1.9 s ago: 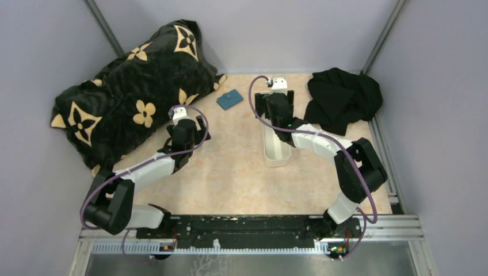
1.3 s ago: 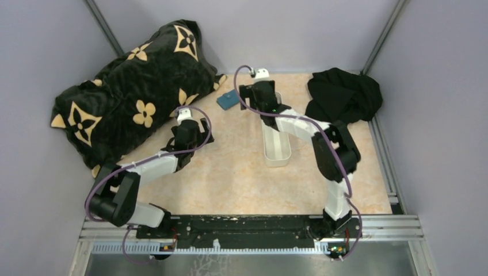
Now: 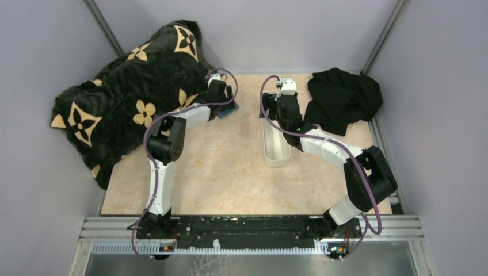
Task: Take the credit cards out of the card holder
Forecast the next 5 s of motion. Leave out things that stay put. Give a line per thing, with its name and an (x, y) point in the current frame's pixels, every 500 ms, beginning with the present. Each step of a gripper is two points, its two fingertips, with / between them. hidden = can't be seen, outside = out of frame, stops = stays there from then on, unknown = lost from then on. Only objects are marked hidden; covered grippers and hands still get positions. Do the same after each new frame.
blue card holder: (226, 109) (223, 134) hidden hidden hidden (230, 132) (230, 132) (230, 133) (230, 134) (230, 136) (234, 142)
white oblong tray: (275, 129) (275, 129) (276, 129) (278, 129) (284, 129) stops
robot's left gripper: (214, 106)/(231, 103) (211, 138)/(229, 135) (237, 130)/(254, 134) (236, 130)/(254, 134) (234, 130)/(252, 134) (212, 134)/(229, 131) (206, 137)/(220, 133) (205, 138)/(223, 137) (207, 137)/(225, 137) (196, 137)/(215, 135) (198, 135)/(217, 134)
robot's right gripper: (262, 104)/(279, 103) (269, 104)/(286, 105) (288, 119)/(293, 120) (291, 126)/(293, 126) (299, 121)/(302, 121) (268, 108)/(276, 108) (238, 120)/(244, 119) (237, 134)/(241, 133) (236, 138)/(237, 138) (231, 131)/(231, 131) (237, 144)/(237, 144)

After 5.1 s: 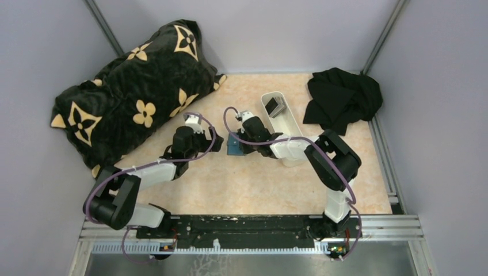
blue card holder: (236, 144) (242, 148) (243, 149) stops
robot's left gripper: (205, 137)/(222, 139) (222, 134)/(236, 143) (237, 142)/(245, 156) (237, 145)/(245, 156) (240, 148)/(241, 149) (241, 148)/(241, 148) (239, 145)/(243, 150) (235, 141)/(245, 152) (241, 140)/(249, 150) (245, 147)/(245, 147) (245, 148)/(245, 148)
robot's right gripper: (240, 148)/(240, 148) (250, 146)/(255, 145) (254, 140)/(257, 140) (250, 139)/(252, 139) (247, 140)/(249, 140) (247, 141)/(248, 141) (243, 151)/(243, 151) (246, 150)/(246, 150) stops

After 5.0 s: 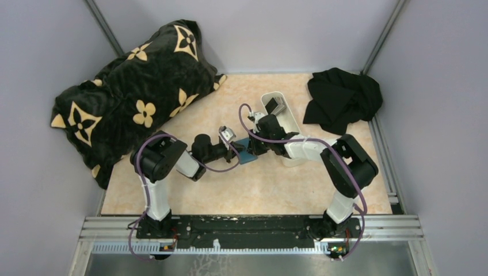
robot's left gripper: (245, 148)/(245, 148) (243, 150)/(243, 150) (233, 149)/(235, 151) (228, 151)/(233, 153) (206, 143)/(225, 143) (199, 151)/(215, 147) (198, 153)/(213, 149) (197, 153)/(212, 148) (198, 152)/(213, 147) (199, 148)/(215, 143) (224, 130)/(238, 125)
robot's right gripper: (247, 151)/(247, 151) (246, 152)/(246, 152) (245, 152)/(245, 152) (243, 152)/(244, 152) (236, 152)/(238, 151) (232, 149)/(233, 149) (223, 147)/(224, 147) (221, 153)/(222, 153) (216, 160)/(222, 156) (218, 153)/(225, 148) (253, 136)/(257, 135)

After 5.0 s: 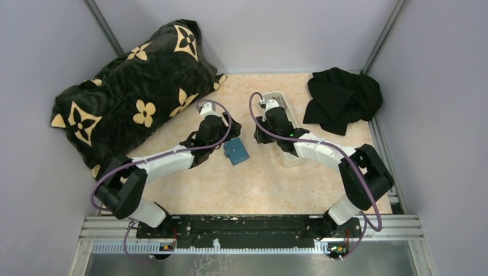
robot's left gripper: (226, 130)/(240, 125) (236, 142)/(251, 138) (226, 152)/(241, 147) (218, 157)/(232, 151) (214, 162)/(223, 157) (214, 161)/(218, 158) stops
robot's right gripper: (255, 135)/(259, 134) (260, 134)/(263, 133) (258, 136)/(261, 136) (251, 140)/(255, 139) (242, 147)/(247, 144) (241, 145)/(247, 143) (233, 151)/(240, 147) (231, 156)/(239, 151) (229, 158)/(236, 152) (232, 154)/(237, 150) (235, 152)/(238, 149)

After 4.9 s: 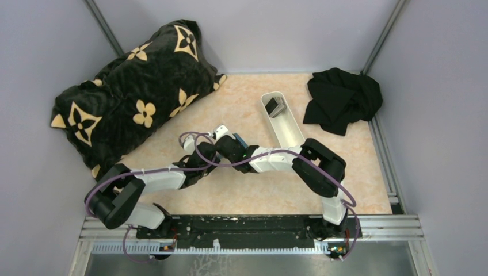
blue card holder: (234, 146) (233, 145) (229, 143) (227, 143) (226, 143) (224, 144) (223, 144) (222, 142) (218, 140) (213, 138) (210, 137)
robot's right gripper: (234, 152)/(238, 149) (235, 148)/(238, 145) (245, 139)/(249, 136) (238, 142)/(247, 136) (224, 149)/(234, 141) (225, 152)/(234, 143) (228, 150)/(236, 142) (228, 145)/(236, 137) (226, 135)/(235, 127) (222, 127)/(231, 120) (216, 129)/(225, 122)

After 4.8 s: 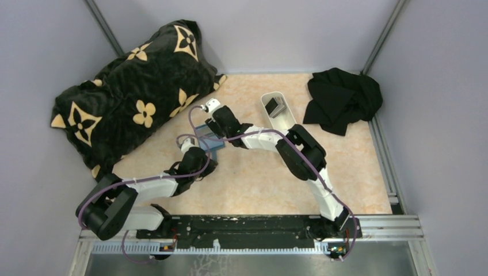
robot's left gripper: (216, 163)/(216, 163) (218, 164)/(218, 164) (218, 155)/(219, 155) (211, 145)/(213, 144) (200, 146)/(203, 145) (200, 149)/(202, 148) (199, 148)/(201, 147) (199, 148)/(201, 147) (199, 150)/(201, 149) stops
robot's right gripper: (217, 127)/(226, 120) (212, 129)/(220, 123) (215, 136)/(224, 130) (220, 140)/(227, 135) (220, 155)/(227, 149) (217, 160)/(223, 155) (226, 152)/(226, 152) (223, 156)/(230, 151) (217, 151)/(225, 146) (217, 152)/(224, 148) (222, 149)/(222, 149)

